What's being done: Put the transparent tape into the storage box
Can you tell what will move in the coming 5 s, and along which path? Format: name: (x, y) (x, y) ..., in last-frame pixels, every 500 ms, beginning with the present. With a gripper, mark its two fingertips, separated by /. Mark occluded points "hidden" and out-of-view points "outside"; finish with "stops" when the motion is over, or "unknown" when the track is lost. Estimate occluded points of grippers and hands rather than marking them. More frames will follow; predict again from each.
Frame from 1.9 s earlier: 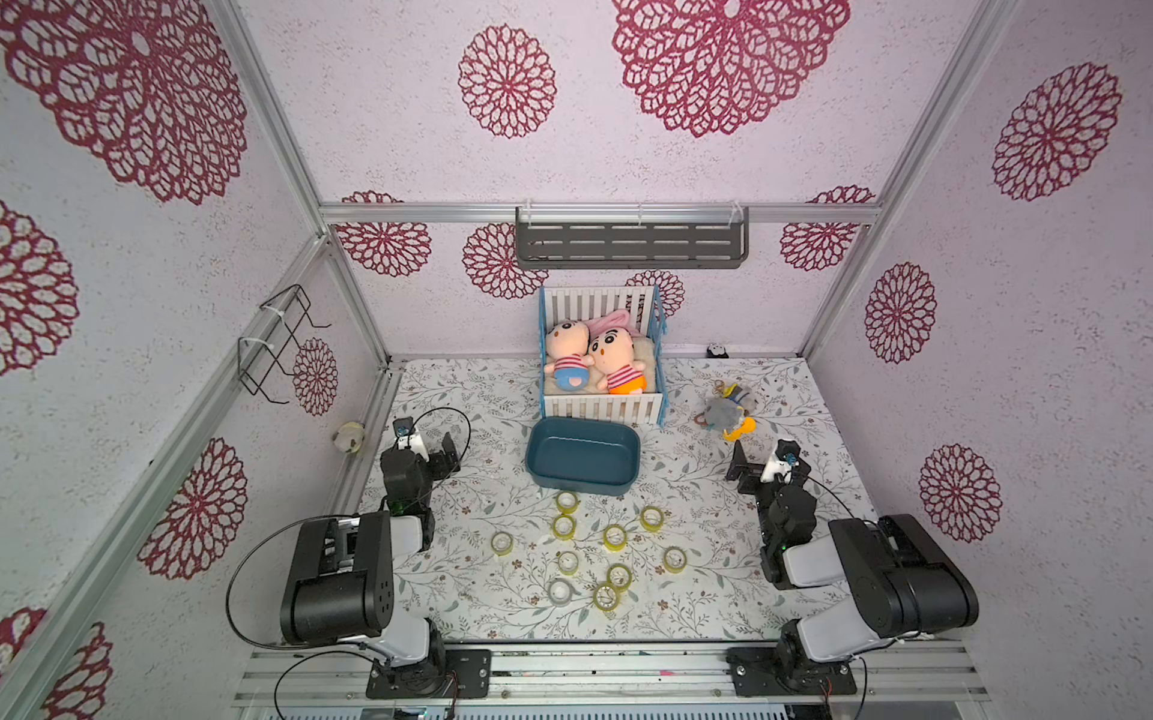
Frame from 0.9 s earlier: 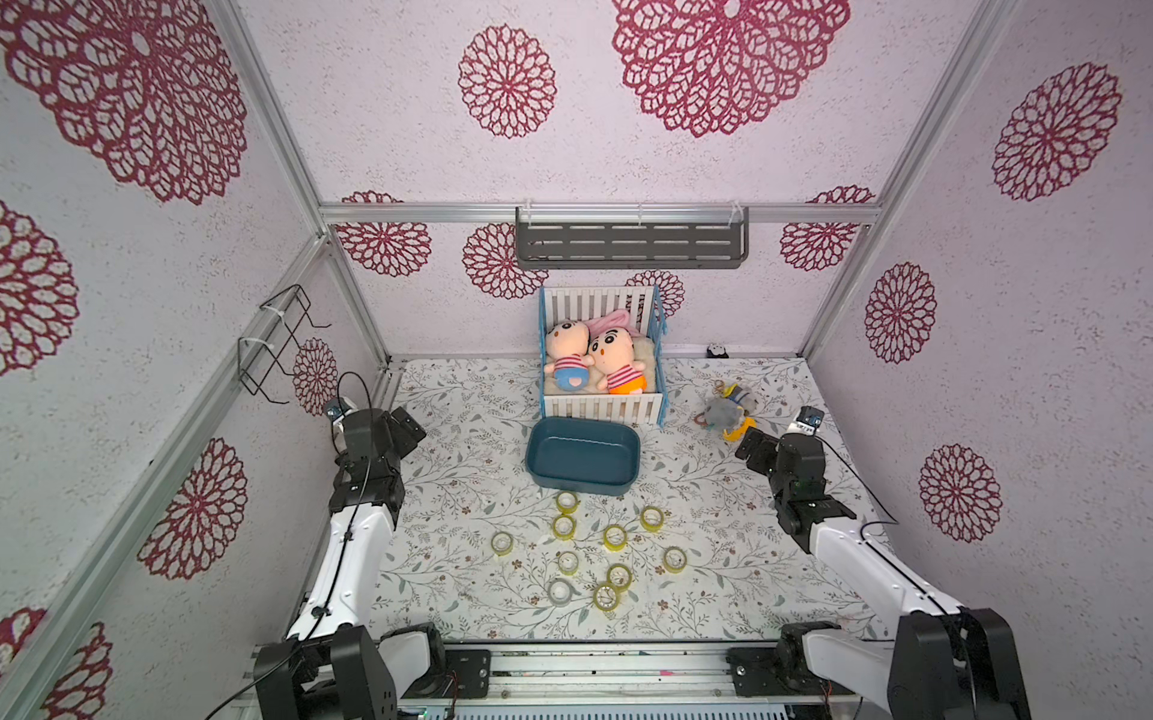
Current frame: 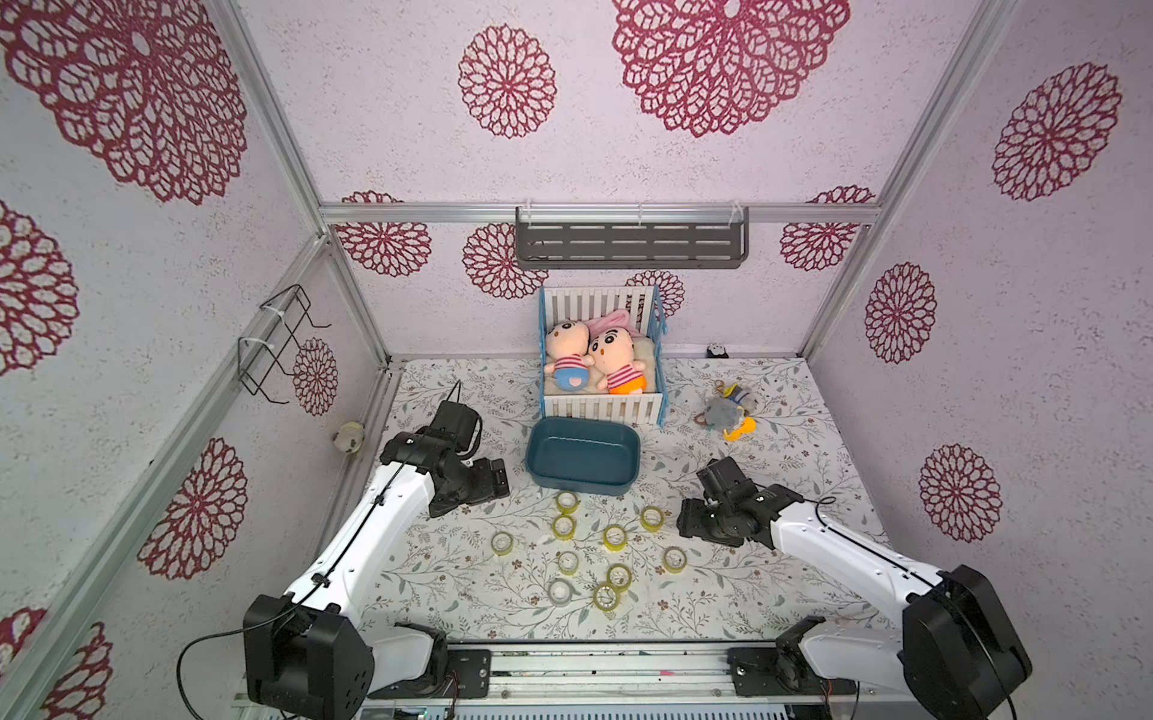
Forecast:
pale yellowish tape roll: (674, 560) (674, 560) (674, 560) (680, 558) (690, 541) (656, 485) (614, 455) (598, 448) hidden (602, 470) (602, 470)
robot's left gripper: (457, 504)/(505, 490) (453, 512)/(501, 500) (450, 499)/(498, 486) (447, 496)/(496, 483) (457, 498)/(505, 487) (509, 475)/(551, 472) (470, 473)/(515, 463) (450, 492)/(497, 478) (452, 492)/(499, 479) (518, 508)/(561, 504) (466, 481)/(512, 471)
robot's right gripper: (677, 524)/(708, 531) (683, 550)/(710, 554) (674, 559)/(704, 563) (683, 559)/(706, 563) (700, 549)/(703, 549) (666, 484)/(670, 485) (620, 450)/(624, 451) (602, 453)/(610, 453) (599, 458)/(625, 458) (643, 443)/(672, 448) (673, 515)/(703, 520)

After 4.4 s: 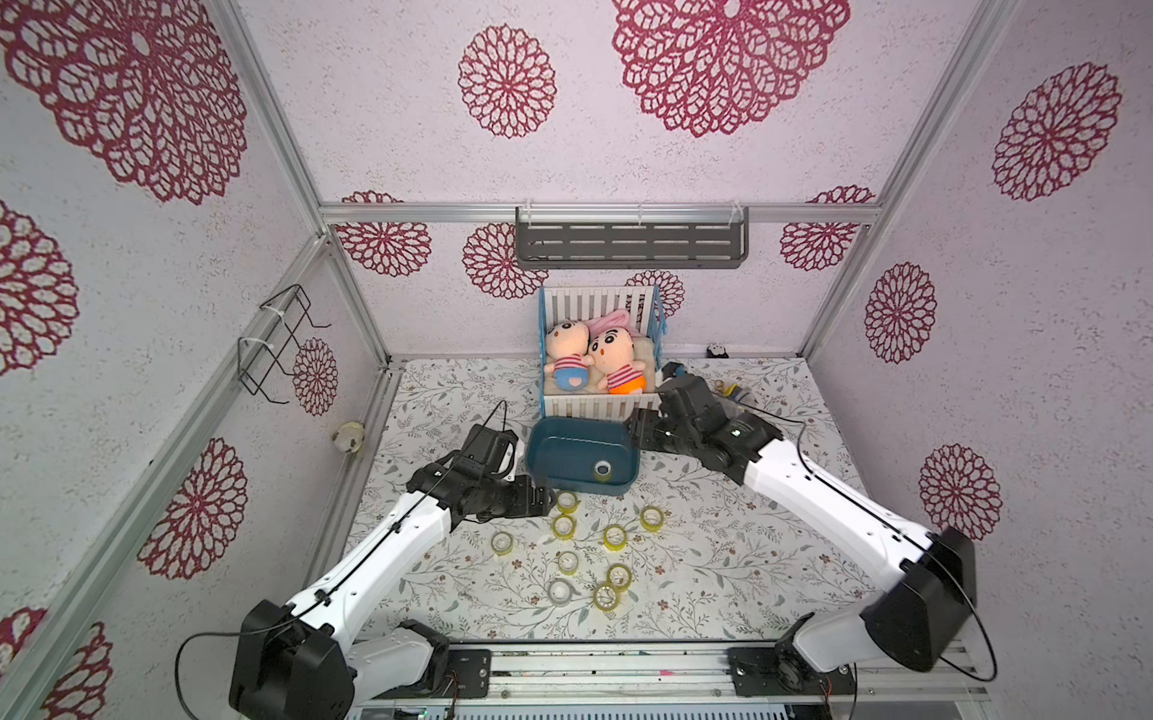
yellowish tape roll: (652, 518) (652, 518) (652, 518) (652, 519) (656, 521) (663, 522) (666, 524) (677, 524) (689, 524) (675, 496) (627, 440)
robot's left gripper: (512, 504)/(555, 500) (487, 480)/(530, 472) (447, 482)/(495, 470) (444, 482)/(492, 470) (443, 482)/(492, 470) (445, 482)/(494, 470) (447, 482)/(496, 472) (446, 482)/(495, 472) (449, 482)/(499, 473) (459, 479)/(508, 471) (464, 450)/(508, 438)
robot's right gripper: (625, 426)/(655, 429) (672, 509)/(702, 515) (662, 522)/(700, 529) (656, 514)/(695, 521) (660, 514)/(698, 521) (664, 517)/(703, 524) (664, 522)/(699, 528) (683, 527)/(695, 529) (697, 523)/(703, 524) (689, 509)/(694, 510) (630, 429)/(635, 430)

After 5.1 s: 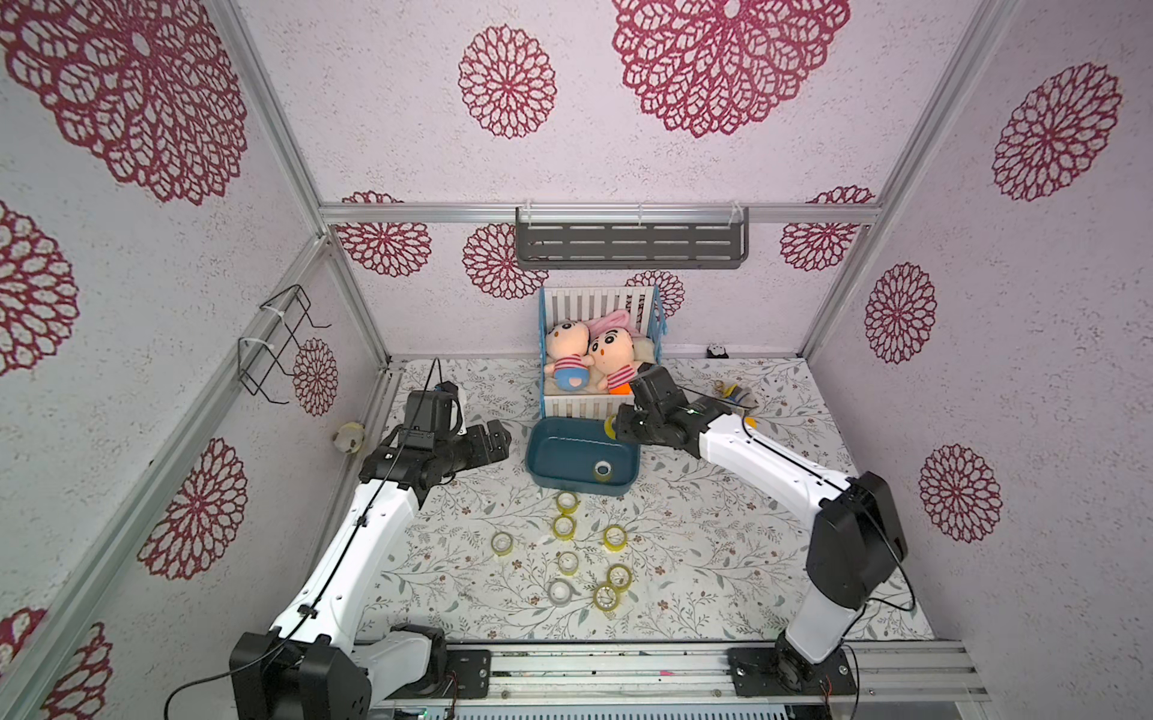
yellowish tape roll: (614, 427) hidden hidden (607, 454) (609, 452) (609, 452) (620, 449) stops
teal storage box: (582, 455) (582, 455) (582, 455) (582, 455) (582, 455) (583, 455) (600, 454) stops
robot's left gripper: (467, 449)/(510, 437) (465, 457)/(508, 446) (468, 457)/(514, 449) (466, 456)/(512, 447) (513, 477)/(551, 466) (518, 462)/(556, 450) (548, 473)/(586, 465) (516, 455)/(559, 449) (449, 482)/(497, 469) (421, 499)/(469, 478) (437, 488)/(484, 473)
robot's right gripper: (621, 425)/(626, 425) (607, 448)/(623, 449) (594, 443)/(610, 443) (604, 445)/(629, 446) (655, 491)/(681, 492) (674, 511)/(704, 513) (675, 518)/(708, 520) (666, 522)/(698, 524) (641, 543)/(672, 543) (621, 535)/(653, 536) (620, 533)/(652, 535)

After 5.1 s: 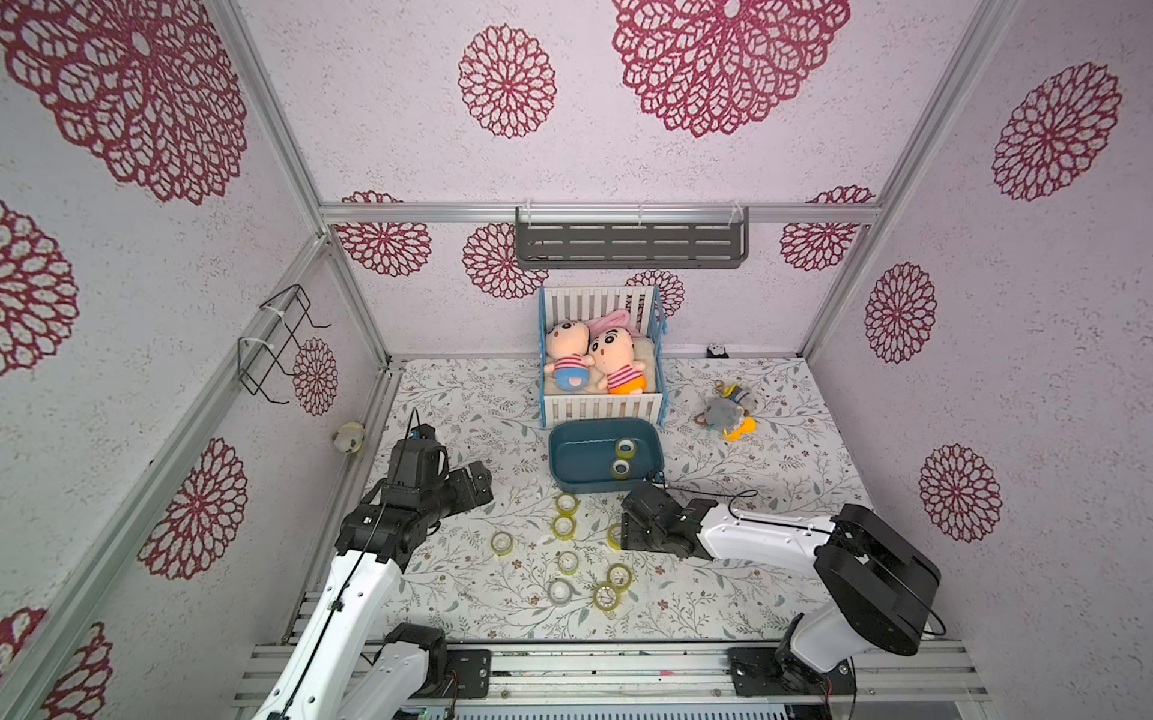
yellowish tape roll: (618, 536) (629, 536) hidden (638, 482) (587, 461) (585, 465) stops
yellowish tape roll: (618, 576) (618, 576) (618, 576) (618, 576) (618, 576) (618, 576) (618, 576) (618, 576) (618, 576) (618, 576) (642, 569)
robot's left gripper: (443, 490)/(490, 475) (446, 486)/(492, 472) (446, 486)/(492, 472) (464, 486)/(506, 471) (452, 484)/(497, 471) (460, 484)/(506, 472) (471, 479)/(516, 471) (476, 481)/(523, 478) (462, 477)/(511, 473) (473, 482)/(520, 479) (472, 483)/(520, 480)
robot's right gripper: (624, 532)/(657, 535) (634, 534)/(666, 535) (649, 537)/(657, 537) (645, 483)/(652, 484) (593, 457)/(599, 457) (576, 444)/(607, 444) (637, 490)/(667, 491) (646, 554)/(674, 553) (629, 578)/(661, 574) (622, 572)/(655, 569) (641, 561)/(675, 563)

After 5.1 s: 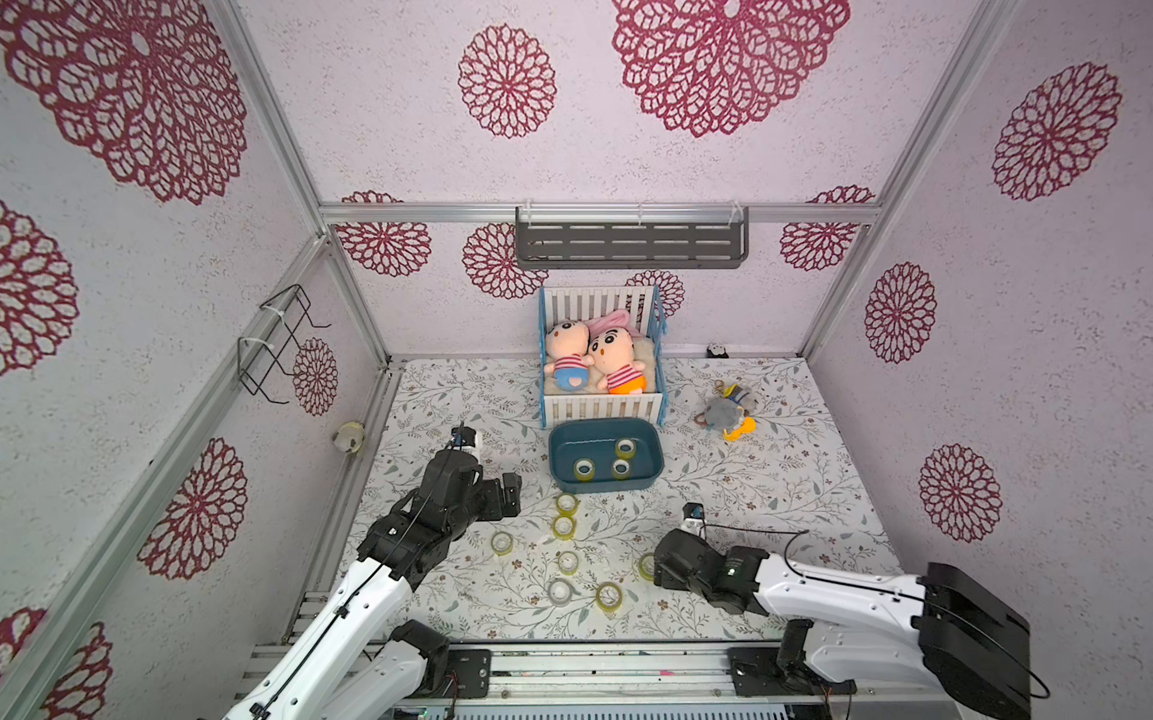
yellowish tape roll: (649, 567) (652, 565) (659, 562) (666, 560) (665, 538) (647, 488) (606, 453) stops
robot's left gripper: (472, 483)/(520, 480) (471, 483)/(519, 481) (469, 482)/(518, 480) (468, 481)/(517, 480) (467, 481)/(517, 480) (446, 457)/(494, 447) (463, 457)/(505, 445) (459, 450)/(502, 439) (465, 451)/(508, 441) (466, 463)/(509, 453) (439, 506)/(484, 485)
robot's right gripper: (656, 562)/(690, 565) (663, 554)/(696, 557) (655, 563)/(686, 564) (667, 563)/(679, 564) (683, 554)/(688, 554) (650, 480)/(655, 481) (603, 443)/(607, 443) (605, 447)/(611, 447) (598, 440)/(624, 440) (624, 462)/(651, 463) (624, 521)/(650, 518)

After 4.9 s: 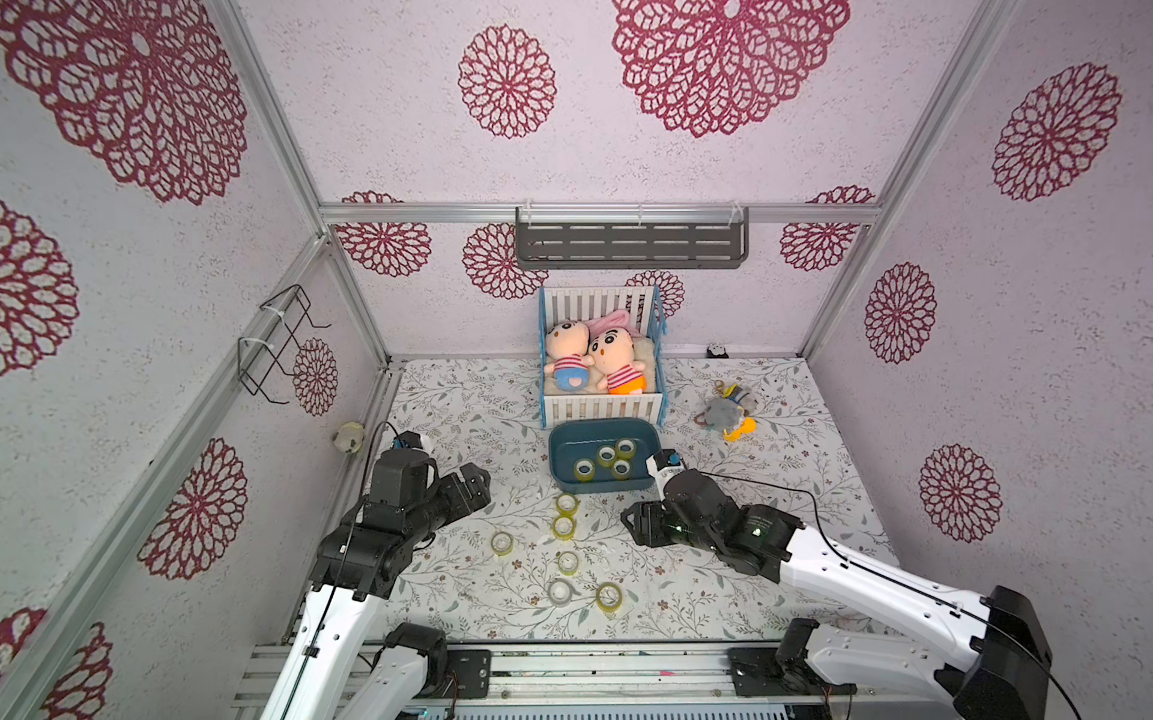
yellowish tape roll: (609, 596) (609, 596) (609, 596) (609, 596) (623, 589) (626, 589) (627, 585) (639, 581) (659, 576) (665, 533) (625, 481)
robot's left gripper: (444, 497)/(489, 476) (422, 513)/(469, 488) (467, 538)/(509, 512) (474, 553)/(515, 526) (474, 549)/(516, 524) (479, 538)/(520, 514) (480, 537)/(521, 514) (483, 523)/(525, 503) (483, 519)/(525, 500) (479, 482)/(521, 470) (472, 449)/(512, 434)
robot's right gripper: (622, 516)/(649, 513) (630, 559)/(656, 555) (617, 576)/(640, 572) (611, 593)/(636, 589) (630, 587)/(659, 584) (630, 589)/(660, 584) (626, 583)/(654, 579) (658, 584)/(663, 584) (671, 580)/(677, 580) (666, 533)/(671, 533) (612, 459)/(618, 459)

